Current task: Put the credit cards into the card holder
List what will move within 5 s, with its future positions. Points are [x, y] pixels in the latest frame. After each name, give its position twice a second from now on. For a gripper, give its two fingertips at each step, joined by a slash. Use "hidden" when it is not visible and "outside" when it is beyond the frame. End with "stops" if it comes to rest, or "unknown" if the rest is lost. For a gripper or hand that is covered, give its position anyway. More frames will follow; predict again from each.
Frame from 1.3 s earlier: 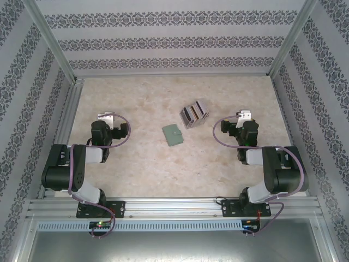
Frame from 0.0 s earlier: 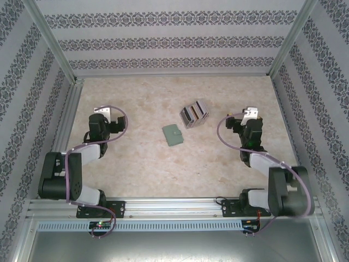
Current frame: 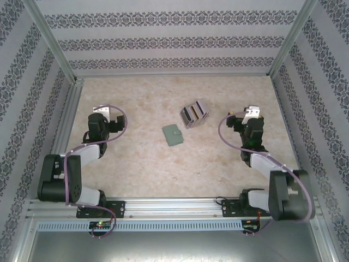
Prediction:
robot's left gripper: [101, 116]/[120, 116] [108, 113]/[125, 109] [134, 122]/[148, 117] [136, 126]/[150, 120] [136, 128]/[150, 121] [136, 130]/[150, 124] [137, 133]/[150, 126] [140, 133]/[152, 126] [147, 134]/[157, 128] [159, 133]/[167, 128] [167, 128]/[168, 127]
robot's right gripper: [233, 113]/[252, 115] [218, 107]/[232, 112] [181, 131]/[191, 128] [171, 132]/[178, 130] [173, 133]/[178, 130] [173, 135]/[178, 133] [176, 133]/[177, 133] [175, 133]/[176, 133] [174, 134]/[174, 134] [174, 130]/[174, 130] [173, 128]/[173, 129]

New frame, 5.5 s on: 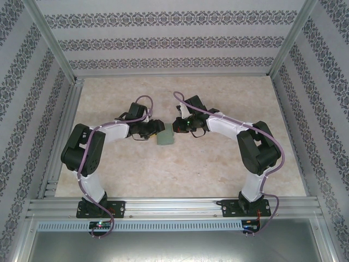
robot's left gripper: [157, 133]/[164, 129] [154, 130]/[163, 126] [156, 129]/[164, 125] [157, 128]/[163, 125] [158, 128]/[162, 126] [159, 128]/[162, 126] [158, 128]/[164, 125] [157, 129]/[165, 125] [159, 129]/[164, 126] [161, 128]/[162, 128] [158, 125]/[159, 125]
robot's right gripper: [174, 129]/[174, 129] [173, 130]/[174, 130] [170, 125]/[170, 125] [169, 125]/[169, 125] [171, 127]/[171, 127] [172, 128]/[173, 128] [172, 128]/[172, 128] [172, 126]/[172, 126] [172, 125]/[172, 126] [175, 126]/[175, 126] [179, 138]/[182, 138]

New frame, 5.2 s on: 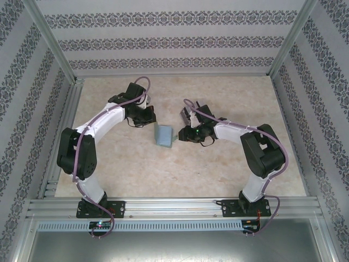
green card holder wallet: [164, 135] [161, 145] [166, 144] [165, 146] [164, 146] [164, 146] [165, 145] [164, 145] [162, 144] [163, 144] [166, 142]
robot's left gripper: [155, 122]/[155, 122] [151, 134]/[151, 134] [153, 133]/[153, 133] [149, 140]/[149, 140] [148, 144]/[148, 144] [147, 145]/[151, 142] [144, 132]/[150, 129] [152, 134]/[154, 133] [149, 146]/[151, 145] [157, 155]/[160, 154] [159, 151]/[163, 149]
robot's right gripper: [179, 138]/[185, 139] [174, 132]/[179, 132] [158, 142]/[162, 142] [170, 141]/[174, 142] [171, 140]/[175, 141] [170, 138]/[174, 139] [170, 137]/[173, 137] [175, 150]/[177, 150] [173, 143]/[175, 143] [164, 135]/[166, 135] [164, 134]/[167, 134]

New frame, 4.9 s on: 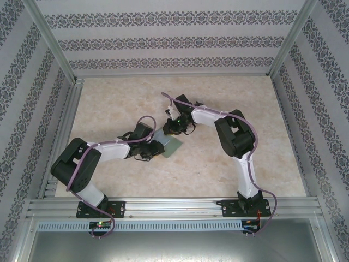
green card holder wallet: [166, 143] [165, 139] [164, 138] [162, 138] [160, 138] stops
robot's left gripper: [159, 153]/[163, 151] [157, 144]/[162, 142] [156, 145]/[161, 143] [157, 137]/[162, 135] [165, 132]/[170, 130] [174, 126]/[178, 124] [178, 124]/[182, 122] stops
robot's right gripper: [164, 134]/[166, 134] [164, 127]/[167, 127] [164, 126]/[169, 126] [169, 129]/[173, 129] [193, 108]/[199, 109] [205, 101]/[213, 104] [198, 103]/[205, 106] stops

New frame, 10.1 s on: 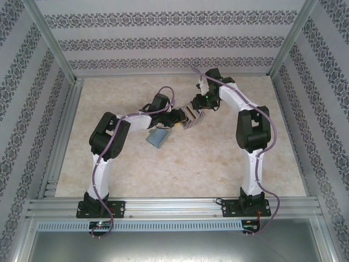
robot's right gripper: [194, 109]/[200, 108] [194, 109]/[200, 108] [194, 109]/[199, 109] [193, 108]/[199, 109] [194, 108]/[199, 109] [194, 107]/[200, 108] [195, 107]/[201, 108] [195, 105]/[200, 106] [190, 110]/[199, 107] [198, 108]/[210, 105] [197, 109]/[208, 106]

